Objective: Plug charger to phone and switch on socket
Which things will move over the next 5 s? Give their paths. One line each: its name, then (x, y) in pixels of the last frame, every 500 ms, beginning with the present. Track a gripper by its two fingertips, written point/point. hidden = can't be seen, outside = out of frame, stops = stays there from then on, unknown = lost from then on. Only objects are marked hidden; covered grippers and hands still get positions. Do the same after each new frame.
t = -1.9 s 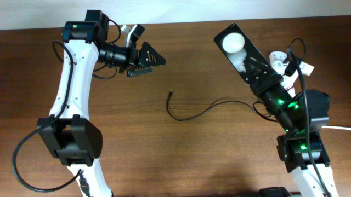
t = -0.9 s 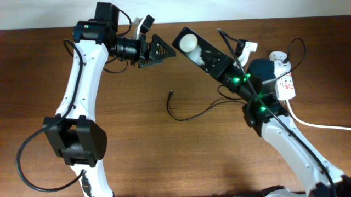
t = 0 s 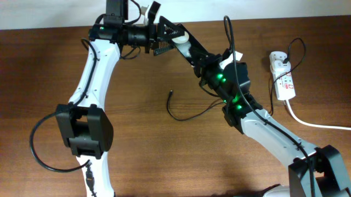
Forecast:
black smartphone: (190, 48) (185, 45) (183, 45) (182, 45) (181, 45) (177, 43) (155, 42) (136, 53) (133, 64) (124, 66) (121, 68)
robot's left gripper: (177, 44)/(184, 32) (183, 44)/(188, 36) (182, 42)/(186, 37) (182, 41)/(185, 37) (182, 40)/(184, 37) (182, 39)/(182, 38) (154, 31)/(154, 30) (138, 46)/(138, 46) (139, 57)/(139, 57) (124, 58)/(124, 57) (123, 59)/(124, 59)
robot's right gripper: (192, 50)/(192, 51) (189, 51)/(189, 51) (185, 51)/(185, 51) (183, 52)/(183, 52) (183, 52)/(183, 52) (181, 52)/(181, 55) (169, 59)/(172, 72) (162, 99)/(178, 106) (171, 122)/(188, 123) (174, 128)/(190, 128) (174, 127)/(190, 127)

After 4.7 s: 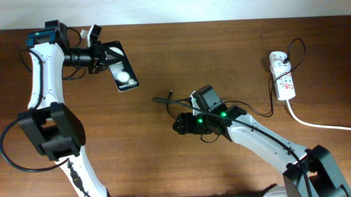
black smartphone: (120, 66) (121, 69) (106, 69) stops
black charger cable: (239, 102) (239, 102) (239, 102) (239, 102) (239, 102) (239, 102) (239, 102) (241, 103) (243, 104) (245, 106) (247, 107)
robot's left gripper: (124, 58)/(124, 58) (124, 61)/(124, 61) (109, 61)/(109, 60) stops
robot's right gripper: (174, 128)/(190, 128) (174, 127)/(190, 127) (173, 115)/(186, 115) (169, 94)/(179, 92) (165, 90)/(173, 90) (166, 93)/(174, 94) (165, 95)/(172, 96) (171, 100)/(171, 100) (190, 102)/(190, 102) (185, 103)/(189, 103) (179, 104)/(186, 103)

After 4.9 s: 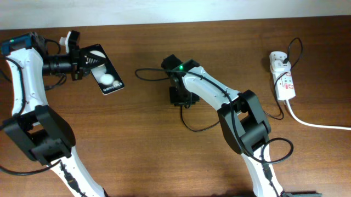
black smartphone: (103, 70) (103, 70) (103, 70) (103, 70) (107, 71) (117, 71) (122, 71) (124, 59) (139, 56) (143, 57) (150, 58)
black charger cable: (247, 107) (247, 107) (246, 107) (245, 107) (244, 107) (240, 111) (240, 111) (237, 108) (234, 105) (227, 102) (227, 102)
robot's left gripper: (106, 61)/(106, 61) (106, 61)/(106, 61) (106, 61)/(106, 61) (106, 62)/(106, 62) (106, 63)/(106, 63) (121, 63)/(121, 62) (126, 63)/(127, 62) (128, 50)/(127, 50) (141, 46)/(141, 46) (147, 47)/(147, 47) (151, 48)/(151, 48)
robot's right gripper: (179, 104)/(187, 103) (180, 106)/(186, 106) (182, 107)/(182, 107) (173, 102)/(173, 102) (189, 105)/(189, 105) (181, 118)/(181, 118) (181, 119)/(181, 119) (177, 112)/(177, 112) (173, 105)/(173, 105) (163, 105)/(163, 104) (160, 108)/(160, 108)

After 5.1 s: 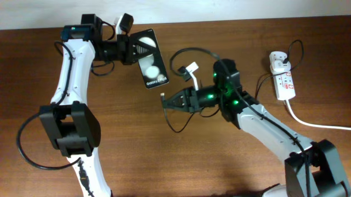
black smartphone: (151, 59) (156, 61) (161, 63) (161, 63) (162, 64) (163, 64) (165, 65) (168, 67) (166, 75) (165, 83) (164, 91)
robot's left gripper: (155, 49)/(155, 49) (159, 52)/(159, 52) (167, 54)/(167, 54) (167, 54)/(167, 54) (167, 55)/(167, 54) (169, 56)/(170, 55) (172, 57)/(172, 57) (176, 59)/(176, 59) (175, 68)/(175, 68) (169, 78)/(169, 78) (169, 87)/(169, 87)
robot's right gripper: (164, 104)/(164, 104) (168, 103)/(168, 103) (168, 104)/(168, 104) (168, 105)/(168, 105) (170, 103)/(170, 103) (170, 103)/(170, 103) (172, 103)/(172, 103) (174, 104)/(174, 104) (178, 104)/(180, 104) (182, 109)/(185, 111) (183, 111)/(187, 112)

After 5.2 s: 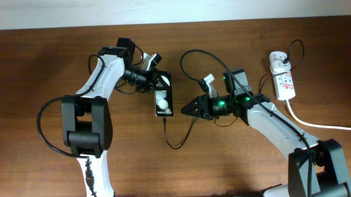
black smartphone: (163, 94) (162, 95) (161, 96) (161, 100) (161, 105) (159, 107) stops
robot's left gripper: (169, 88)/(169, 88) (167, 89)/(167, 88) (165, 89)/(165, 88) (164, 98)/(165, 97) (164, 101)/(165, 101) (161, 103)/(167, 100) (158, 104)/(169, 99) (144, 105)/(160, 101) (128, 79)/(148, 75) (96, 66)/(125, 61) (96, 70)/(125, 65)
robot's right gripper: (183, 111)/(187, 112) (183, 111)/(187, 112) (183, 111)/(187, 112) (183, 112)/(188, 114) (183, 112)/(188, 114) (184, 112)/(188, 114) (184, 113)/(189, 115) (184, 113)/(189, 115) (196, 117)/(202, 117) (218, 114)/(224, 113) (274, 99)/(275, 99)

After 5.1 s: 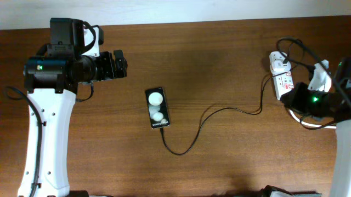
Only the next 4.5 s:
robot's right gripper: (280, 98)/(281, 98) (310, 87)/(310, 87) (316, 65)/(316, 65) (327, 66)/(327, 66) (321, 68)/(321, 68) (300, 68)/(300, 68) (290, 70)/(290, 70) (290, 73)/(290, 73) (288, 72)/(288, 72) (287, 73)/(287, 73)

